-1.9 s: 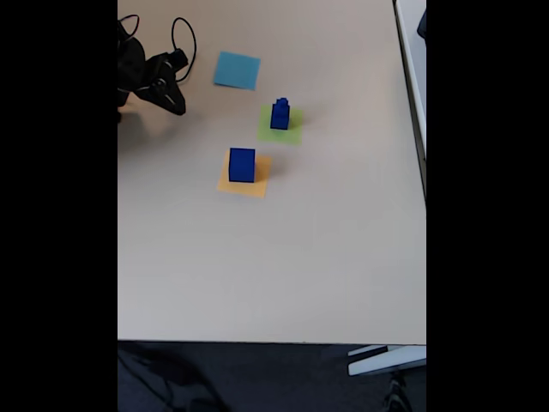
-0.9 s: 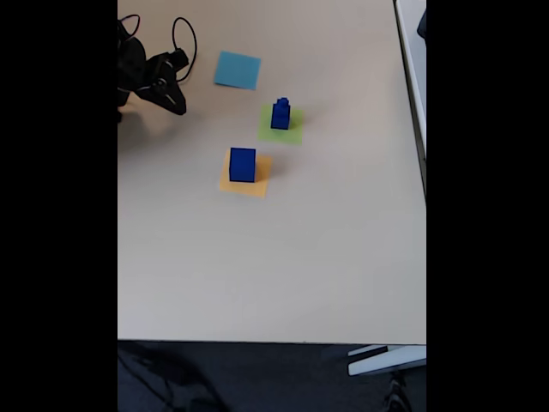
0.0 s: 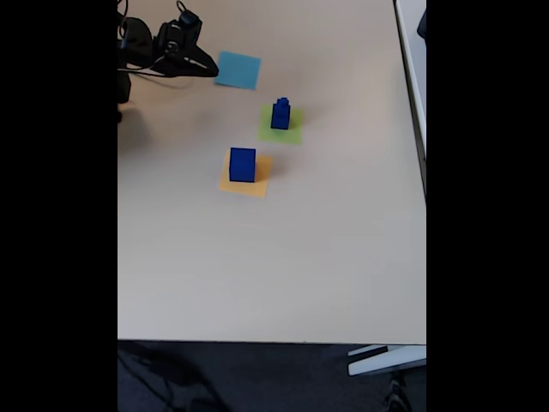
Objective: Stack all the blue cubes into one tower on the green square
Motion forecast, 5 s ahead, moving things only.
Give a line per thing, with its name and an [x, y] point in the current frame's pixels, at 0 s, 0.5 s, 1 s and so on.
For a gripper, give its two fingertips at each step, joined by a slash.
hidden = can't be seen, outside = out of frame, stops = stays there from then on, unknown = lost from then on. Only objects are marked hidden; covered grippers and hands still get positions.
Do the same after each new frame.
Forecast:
gripper: [219, 73]/[219, 73] [245, 49]/[245, 49] [269, 45]/[269, 45] [295, 46]/[295, 46] [294, 52]/[299, 55] [292, 56]/[296, 67] [296, 60]/[300, 75] [296, 63]/[299, 78] [294, 66]/[297, 80] [293, 76]/[295, 90] [290, 84]/[293, 97]

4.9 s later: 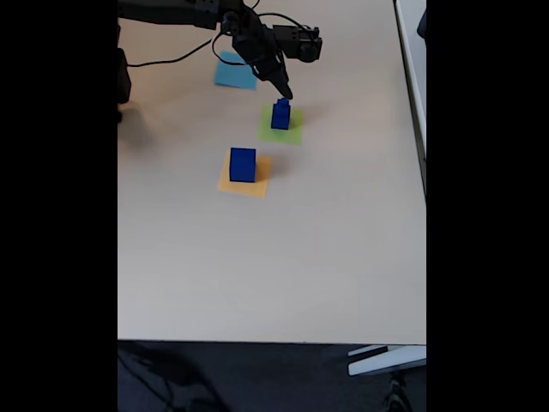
tiny blue cube: [284, 101] hidden hidden [284, 101] [284, 101] [284, 101] [284, 101] [284, 101] [284, 101] [287, 99] [290, 85]
gripper: [291, 83]/[293, 97] [288, 91]/[291, 103] [288, 94]/[291, 107] [285, 96]/[288, 108] [285, 96]/[288, 107] [286, 98]/[288, 107] [287, 99]/[288, 106] [286, 99]/[288, 104] [286, 99]/[287, 101] [286, 100]/[287, 102] [295, 90]/[296, 93]

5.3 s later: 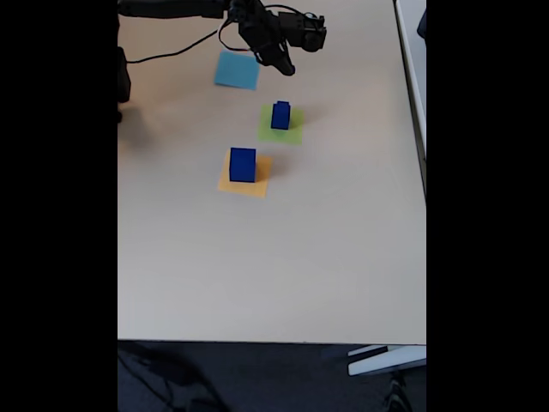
tiny blue cube: [292, 70] [266, 51] [255, 56] [245, 61] [239, 65] [239, 65] [240, 66] [240, 70] stops
gripper: [293, 68]/[293, 70] [268, 51]/[268, 54] [253, 59]/[252, 61] [248, 60]/[248, 63] [241, 65]/[241, 67] [242, 64]/[242, 66] [241, 66]/[241, 68] [243, 69]/[242, 72] [242, 70]/[242, 72] [242, 69]/[241, 75] [266, 53]/[268, 66]

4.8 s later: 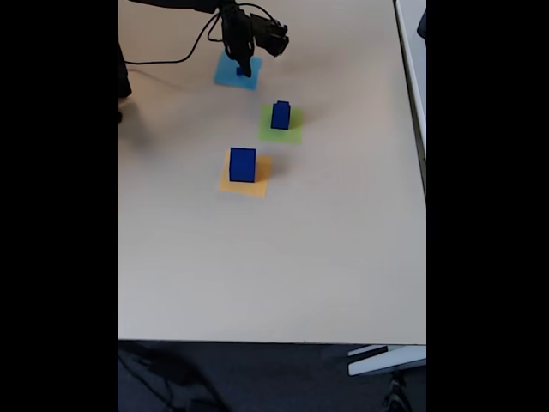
gripper: [252, 63]/[252, 74] [290, 50]/[293, 64] [295, 74]/[298, 88] [290, 80]/[295, 98] [285, 93]/[289, 114] [285, 97]/[288, 118] [282, 99]/[285, 121] [281, 103]/[283, 125] [282, 104]/[285, 125] stops

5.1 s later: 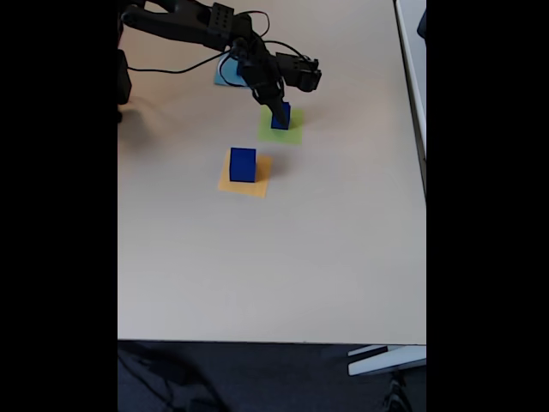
small blue cube: [282, 110] [282, 110] [281, 111] [279, 111] [274, 117] [265, 129] [255, 141] [248, 149] [245, 152] stops
gripper: [285, 106]/[287, 123] [285, 106]/[286, 115] [284, 106]/[285, 112] [281, 110]/[282, 116] [277, 113]/[278, 119] [265, 127]/[265, 133] [257, 139]/[257, 145] [248, 145]/[248, 151] [246, 149]/[246, 155] stops

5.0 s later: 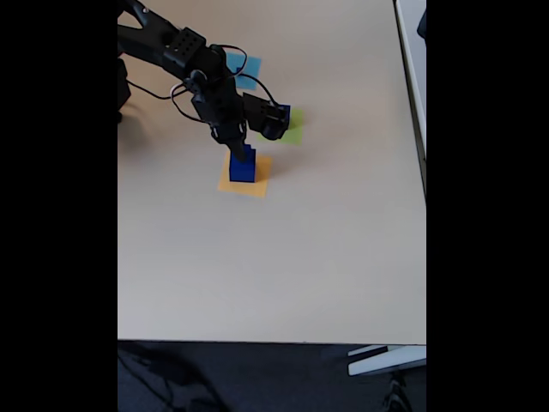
gripper: [245, 150]/[245, 156] [245, 150]/[244, 157] [245, 150]/[245, 161] [250, 147]/[250, 161] [258, 143]/[260, 164] [287, 100]/[287, 121] [275, 39]/[273, 61] [259, 46]/[257, 67] [252, 58]/[250, 76] [249, 61]/[248, 75] [244, 64]/[243, 78]

